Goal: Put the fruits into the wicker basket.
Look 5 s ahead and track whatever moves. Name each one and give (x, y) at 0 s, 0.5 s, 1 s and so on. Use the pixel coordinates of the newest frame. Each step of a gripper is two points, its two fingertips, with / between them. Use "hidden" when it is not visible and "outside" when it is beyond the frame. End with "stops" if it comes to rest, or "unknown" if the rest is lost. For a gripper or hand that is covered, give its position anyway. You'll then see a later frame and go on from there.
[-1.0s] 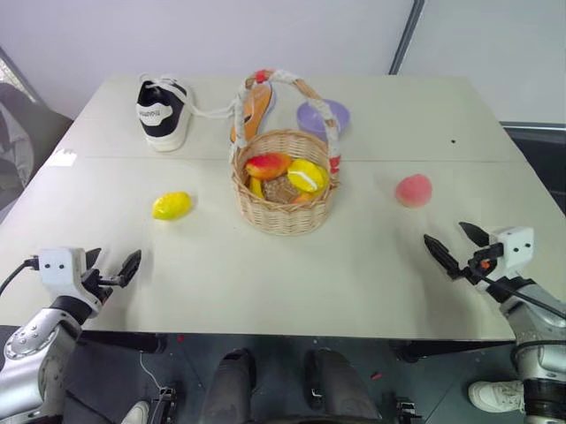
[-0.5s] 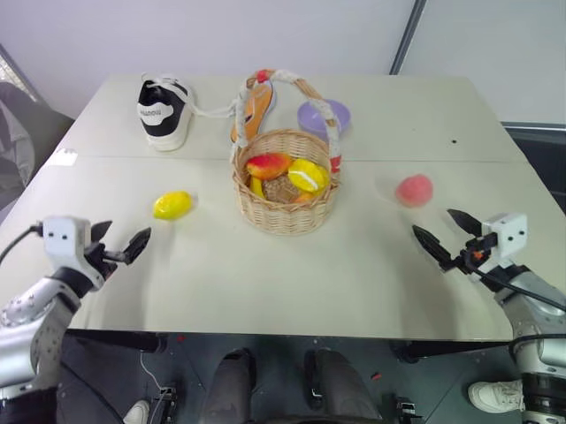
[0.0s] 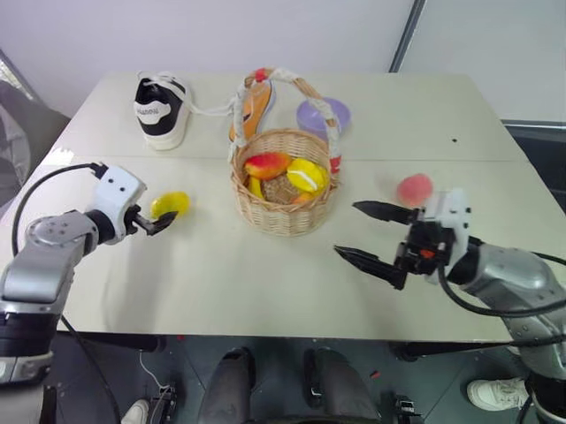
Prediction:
yellow lemon: (172, 206) (174, 207) (219, 185) (264, 164) (278, 191) (276, 191) (275, 191) (276, 191) (272, 189) (272, 189) hidden
pink peach: (414, 191) (414, 191) (414, 191) (414, 191) (415, 191) (397, 193) (348, 197) (278, 191) (276, 194) (314, 184) (409, 158)
wicker basket: (285, 166) (285, 166) (285, 166) (285, 166) (285, 166) (285, 166) (285, 166) (287, 165) (281, 165) (321, 159) (419, 144)
left gripper: (147, 197)/(178, 212) (167, 195)/(190, 216) (212, 170)/(237, 194) (256, 144)/(285, 171) (269, 155)/(295, 184) (250, 166)/(276, 196) (208, 167)/(235, 193) (206, 169)/(234, 195) (212, 169)/(240, 196) (233, 169)/(258, 197) (242, 171)/(268, 199)
right gripper: (333, 246)/(352, 204) (311, 258)/(328, 213) (325, 245)/(345, 203) (340, 231)/(362, 193) (387, 187)/(420, 171) (382, 197)/(408, 180) (336, 214)/(359, 184) (262, 184)/(294, 155) (314, 189)/(342, 159) (358, 158)/(378, 150) (473, 131)/(489, 128)

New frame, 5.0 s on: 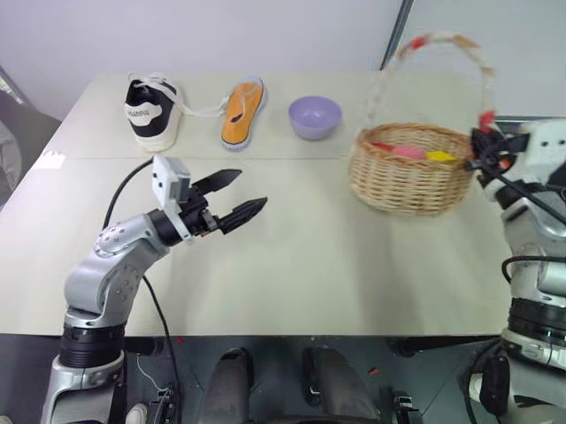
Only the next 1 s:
pink peach: (409, 158) (432, 195) (428, 196)
wicker basket: (419, 144) (439, 164) (435, 165)
left gripper: (242, 171)/(268, 199) (247, 169)/(272, 197) (200, 183)/(227, 204)
right gripper: (473, 131)/(489, 128) (476, 155)/(511, 162) (481, 199)/(527, 190)

